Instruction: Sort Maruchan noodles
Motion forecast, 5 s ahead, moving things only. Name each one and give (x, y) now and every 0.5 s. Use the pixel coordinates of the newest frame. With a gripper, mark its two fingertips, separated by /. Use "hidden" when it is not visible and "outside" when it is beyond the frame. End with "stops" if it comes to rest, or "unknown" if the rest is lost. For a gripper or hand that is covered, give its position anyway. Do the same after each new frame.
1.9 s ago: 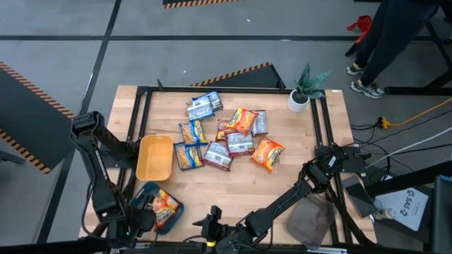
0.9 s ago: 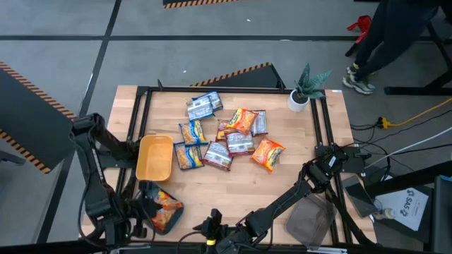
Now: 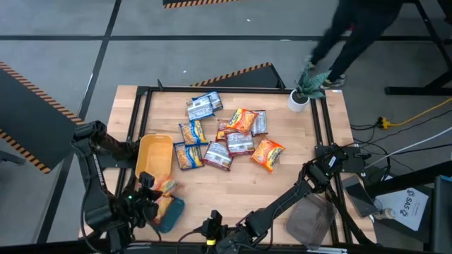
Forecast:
orange noodle packet: (163, 188) (160, 206) (159, 218) (165, 217) stops
robot's left gripper: (162, 193)/(162, 193) (155, 203)/(155, 203) (163, 213)/(163, 213) (173, 208)/(173, 208) (174, 205)/(175, 206) (173, 204)/(176, 209) (188, 162)/(191, 167) (213, 131)/(215, 137) (225, 99)/(226, 102) (232, 104)/(234, 105) (233, 115)/(236, 115)
robot's right gripper: (190, 247)/(194, 232) (191, 250)/(194, 235) (190, 248)/(194, 233) (190, 248)/(194, 233) (190, 247)/(194, 233) (190, 249)/(193, 234) (229, 187)/(237, 173) (261, 140)/(272, 132) (256, 115)/(266, 114) (251, 110)/(260, 109) (245, 117)/(253, 116)

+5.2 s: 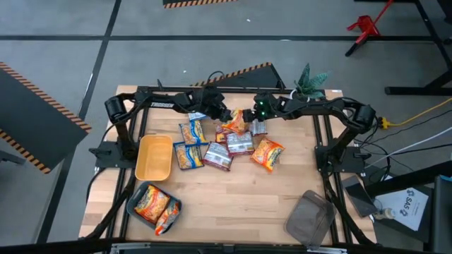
orange noodle packet: (236, 121) (237, 123) (237, 123) (231, 129) (221, 138) (204, 150) (166, 176) (157, 191) (159, 193) (161, 195) (163, 197)
robot's left gripper: (229, 117)/(233, 119) (224, 123)/(228, 124) (225, 125)/(229, 127) (226, 121)/(229, 123) (219, 114)/(223, 115) (197, 116)/(197, 116) (171, 110)/(168, 111) (163, 108)/(160, 110) (164, 108)/(160, 111) (164, 110)/(161, 113) (163, 128)/(164, 131)
robot's right gripper: (243, 117)/(251, 116) (241, 122)/(249, 122) (237, 123)/(245, 123) (241, 123)/(241, 123) (233, 124)/(233, 124) (212, 144)/(212, 144) (170, 173)/(170, 173) (162, 185)/(162, 185) (161, 188)/(161, 188) (161, 191)/(163, 187) (167, 201)/(168, 196)

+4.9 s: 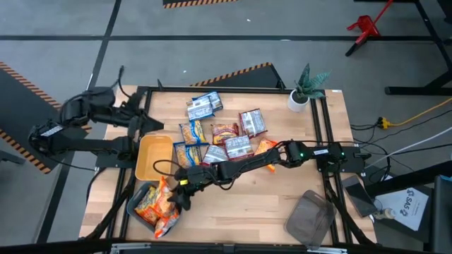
orange noodle packet: (167, 221) (167, 221) (167, 221) (167, 221) (166, 222) (165, 227) (165, 229) (165, 230) (164, 229) stops
orange noodle packet: (163, 197) (163, 198) (163, 199) (163, 200) (162, 202) (157, 208) (155, 211) (153, 213) (150, 213) (147, 213) (144, 212)
robot's left gripper: (164, 126)/(164, 128) (167, 139)/(169, 142) (176, 156)/(178, 159) (175, 167)/(177, 170) (170, 184)/(171, 186) (156, 196)/(156, 197) (168, 195)/(168, 195) (170, 207)/(170, 207) (159, 213)/(159, 213) (147, 227)/(147, 227) (162, 204)/(162, 204)
robot's right gripper: (167, 201)/(169, 196) (168, 196)/(168, 190) (169, 199)/(169, 193) (190, 200)/(189, 194) (208, 174)/(210, 167) (211, 173)/(212, 166) (213, 175)/(214, 167) (213, 175)/(214, 168) (213, 175)/(214, 168) (213, 174)/(214, 167) (239, 148)/(243, 141)

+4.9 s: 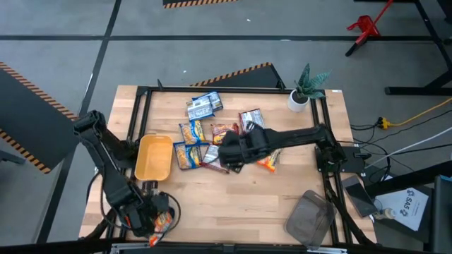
orange noodle packet: (268, 155) (267, 154) (268, 151) (267, 145) (261, 143) (253, 144) (243, 148) (238, 151) (238, 151) (238, 151) (246, 145)
dark red noodle packet: (238, 147) (238, 147) (238, 147) (237, 147) (234, 147) (228, 147) (224, 147) stops
dark red noodle packet: (216, 159) (216, 159) (216, 159) (215, 159) (213, 159) (208, 159) stops
robot's left gripper: (158, 211)/(158, 211) (173, 164)/(174, 168) (209, 142)/(209, 147) (220, 136)/(220, 140) (220, 137)/(221, 141) (219, 138)/(219, 142) (204, 145)/(203, 149) (193, 153)/(192, 158) (191, 160)/(190, 165) (189, 159)/(189, 164) (189, 156)/(189, 161)
robot's right gripper: (236, 148)/(240, 142) (266, 147)/(275, 138) (272, 157)/(283, 156) (267, 148)/(277, 150) (263, 142)/(270, 146) (262, 145)/(262, 145) (244, 142)/(244, 142) (234, 156)/(235, 155) (231, 167)/(236, 156) (233, 168)/(239, 157) (241, 157)/(249, 149)

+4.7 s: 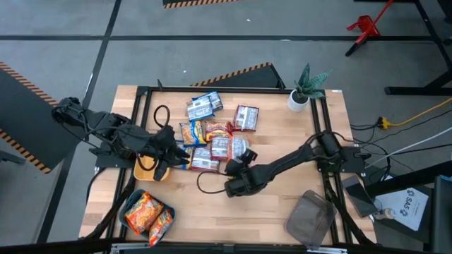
orange noodle packet: (239, 150) (250, 142) (255, 141) (237, 170) (195, 204) stops
robot's left gripper: (190, 157)/(189, 162) (189, 155)/(189, 160) (190, 152)/(190, 157) (188, 157)/(188, 162) (179, 173)/(178, 178) (176, 188)/(178, 193) (185, 191)/(187, 194) (188, 191)/(189, 193) stops
robot's right gripper: (231, 166)/(237, 156) (249, 153)/(256, 146) (254, 153)/(255, 152) (230, 167)/(230, 167) (204, 186)/(204, 185) (220, 220)/(226, 211) (215, 228)/(220, 217) (206, 234)/(208, 223) (204, 227)/(202, 216) (201, 222)/(198, 208) (199, 212)/(195, 200)

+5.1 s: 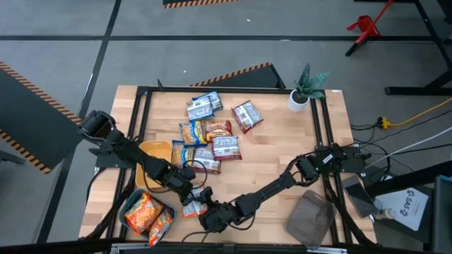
orange noodle packet: (195, 202) (186, 210) (176, 217) (167, 222) (159, 214) (153, 212) (149, 214) (145, 215) (147, 213) (150, 210) (151, 204)
robot's left gripper: (188, 189)/(189, 190) (189, 196)/(189, 198) (193, 200)/(193, 202) (172, 184)/(172, 185) (160, 161)/(159, 162) (161, 160)/(160, 161) (164, 158)/(163, 159) (171, 169)/(171, 171) (165, 186)/(166, 188) (155, 187)/(156, 189) (159, 177)/(160, 179)
robot's right gripper: (198, 209)/(195, 198) (198, 204)/(197, 200) (196, 214)/(196, 209) (171, 224)/(171, 218) (156, 214)/(156, 209) (157, 215)/(158, 211) (157, 217)/(157, 208) (158, 216)/(158, 206) (161, 219)/(160, 210) (172, 225)/(171, 216) (172, 210)/(173, 201)

